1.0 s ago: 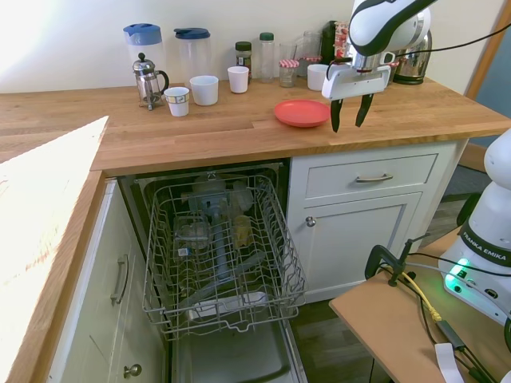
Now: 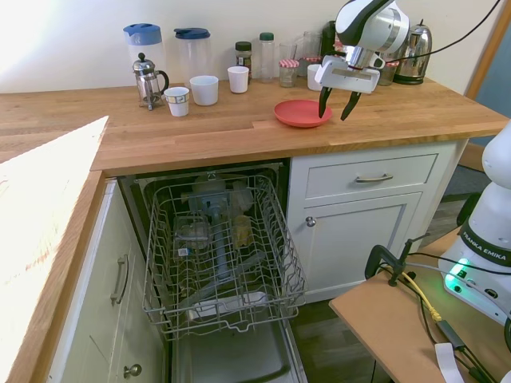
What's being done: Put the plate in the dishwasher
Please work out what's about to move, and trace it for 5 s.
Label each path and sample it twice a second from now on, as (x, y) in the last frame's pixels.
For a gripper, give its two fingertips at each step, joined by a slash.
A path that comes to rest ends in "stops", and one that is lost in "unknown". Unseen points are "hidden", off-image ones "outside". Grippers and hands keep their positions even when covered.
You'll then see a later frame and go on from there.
red plate: (303, 113) (303, 113) (303, 113) (302, 113) (298, 113) (292, 108) (279, 80) (258, 122) (235, 174) (213, 226) (214, 249)
gripper: (345, 117)/(324, 114) (339, 115)/(319, 109) (335, 112)/(316, 106) (329, 115)/(316, 111) (324, 116)/(318, 114) (321, 112)/(320, 112) (308, 68)/(308, 68) (249, 49)/(249, 49) (205, 114)/(205, 114) (199, 189)/(199, 189) (191, 236)/(191, 236)

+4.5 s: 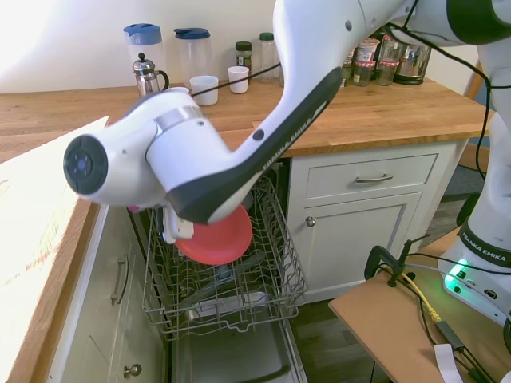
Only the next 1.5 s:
red plate: (212, 229) (214, 250) (216, 272) (219, 292)
gripper: (198, 194)/(198, 194) (191, 238)/(191, 238) (201, 258)/(201, 258) (208, 257)/(209, 265)

